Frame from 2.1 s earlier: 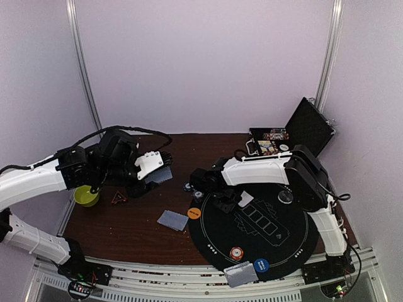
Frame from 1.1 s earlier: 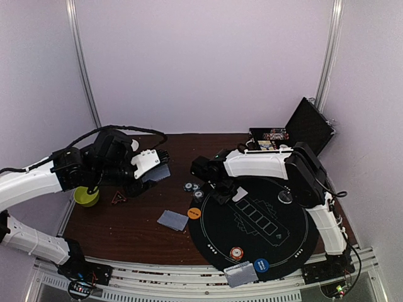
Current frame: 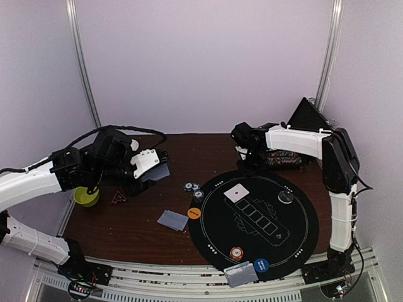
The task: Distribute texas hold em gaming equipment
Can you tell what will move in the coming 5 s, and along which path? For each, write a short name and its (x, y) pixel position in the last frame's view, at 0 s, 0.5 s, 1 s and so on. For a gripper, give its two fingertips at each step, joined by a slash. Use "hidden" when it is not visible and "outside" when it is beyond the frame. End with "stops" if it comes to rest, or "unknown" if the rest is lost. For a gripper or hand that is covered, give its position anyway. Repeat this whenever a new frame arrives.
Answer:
right gripper: (242, 172)/(251, 176) (239, 178)/(246, 182) (234, 176)/(238, 179) (225, 163)/(228, 167) (216, 150)/(218, 154) (197, 140)/(197, 145) (178, 150)/(178, 156) (160, 160)/(160, 167) (162, 162)/(162, 167) (165, 164)/(166, 167) (188, 151)/(188, 154)

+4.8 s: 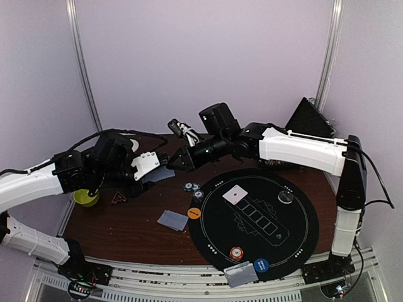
ten of diamonds card: (162, 173) (202, 142) (235, 144) (242, 169) (248, 194) (249, 205) stops
right gripper: (167, 165)/(167, 167) (209, 137)/(209, 140) (240, 140)/(240, 143) (244, 166)/(243, 170) (247, 193)/(245, 197) (246, 204)/(244, 208) (245, 203)/(242, 207) (247, 200)/(242, 208) (230, 189)/(227, 197) (195, 169)/(200, 173) (178, 165)/(182, 170)

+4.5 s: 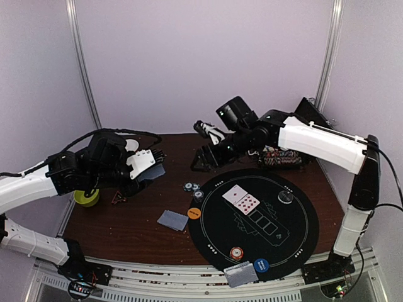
red face card: hidden hidden hidden hidden hidden (186, 167) (231, 179) (265, 188) (267, 216) stops
right gripper: (191, 167)/(197, 171) (177, 165)/(181, 170) (162, 162)/(164, 169) (156, 161)/(157, 167) (164, 160)/(165, 164) (188, 165)/(190, 168) (231, 178)/(233, 181) (261, 193)/(263, 197) (263, 210)/(261, 214) (264, 214)/(261, 219) (262, 213)/(260, 217)

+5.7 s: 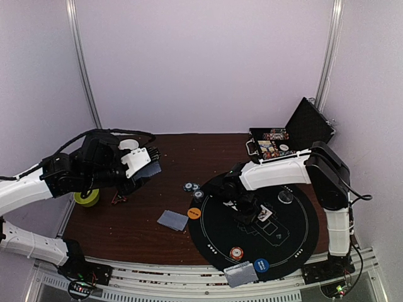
blue-backed playing card: hidden hidden hidden hidden hidden hidden hidden (156, 167) (179, 180) (223, 205) (268, 230)
right gripper: (259, 211)/(257, 215) (260, 208)/(253, 218) (244, 198)/(251, 203) (199, 171)/(203, 176) (159, 150)/(159, 155) (153, 158)/(153, 165) (155, 159)/(156, 164) (158, 159)/(159, 163) (182, 173)/(183, 175) (226, 197)/(228, 199) (270, 222)/(272, 223)

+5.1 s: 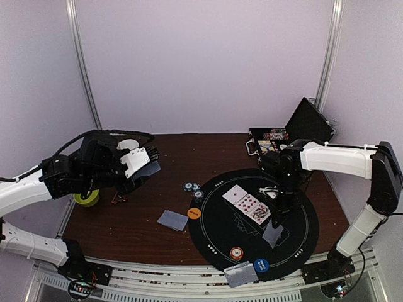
blue-backed playing card: (273, 233) (274, 230) (274, 228) (272, 226) stops
right gripper: (275, 225)/(277, 225) (277, 223)/(279, 223) (277, 221)/(279, 221) (275, 220)/(278, 220) (276, 219)/(278, 219) (276, 218)/(279, 218) (275, 218)/(281, 214) (273, 215)/(284, 210) (274, 212)/(287, 208) stops

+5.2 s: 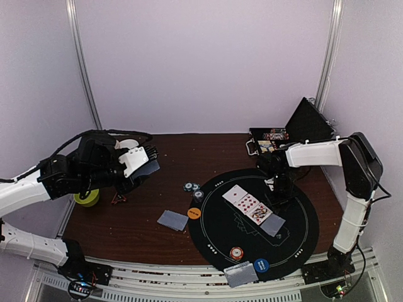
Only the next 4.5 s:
blue-backed playing card: hidden hidden hidden hidden hidden (149, 168) (151, 167) (152, 166) (158, 157) (193, 122)
right gripper: (275, 213)/(286, 209) (252, 176)/(262, 178) (208, 161)/(214, 167) (157, 151)/(160, 160) (145, 156)/(148, 164) (148, 160)/(150, 165) (153, 159)/(154, 163) (157, 159)/(158, 162) (163, 151)/(164, 153) (201, 117)/(202, 120)

